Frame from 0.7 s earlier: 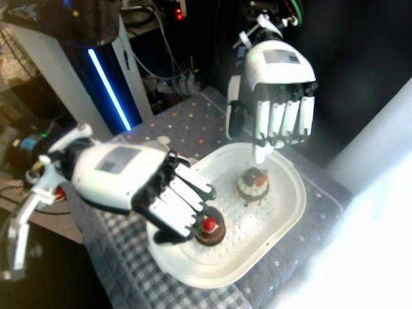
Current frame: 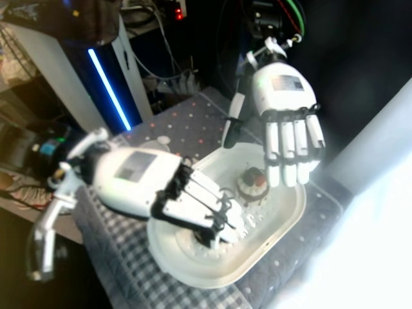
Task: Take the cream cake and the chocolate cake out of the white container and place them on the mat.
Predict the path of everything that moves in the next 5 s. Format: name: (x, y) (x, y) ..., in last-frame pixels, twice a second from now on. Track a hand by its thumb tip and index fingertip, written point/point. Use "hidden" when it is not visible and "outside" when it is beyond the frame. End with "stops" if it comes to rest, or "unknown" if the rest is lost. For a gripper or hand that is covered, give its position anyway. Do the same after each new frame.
chocolate cake with cherry: (210, 227) hidden hidden hidden hidden hidden (181, 202) (160, 171) (136, 157) (136, 157) (140, 154)
cream cake with fruit topping: (253, 185) (253, 185) (253, 185) (253, 184) (253, 181) (252, 174) (245, 147) (230, 118) (216, 96) (202, 100) (192, 111)
left robot hand: (201, 192)/(239, 210) (205, 199)/(242, 216) (209, 206)/(246, 222) (209, 209)/(239, 224) (207, 212)/(229, 225) (201, 210)/(217, 219) (177, 187)/(197, 187) (149, 151)/(171, 153) (125, 137)/(145, 143) (126, 140)/(141, 148) (132, 130)/(151, 147)
right robot hand: (227, 145)/(274, 185) (230, 155)/(270, 196) (233, 165)/(265, 207) (237, 169)/(265, 204) (241, 173)/(266, 197) (243, 169)/(265, 186) (238, 138)/(256, 160) (225, 107)/(239, 130) (211, 85)/(222, 108) (196, 89)/(207, 111) (186, 95)/(207, 118)

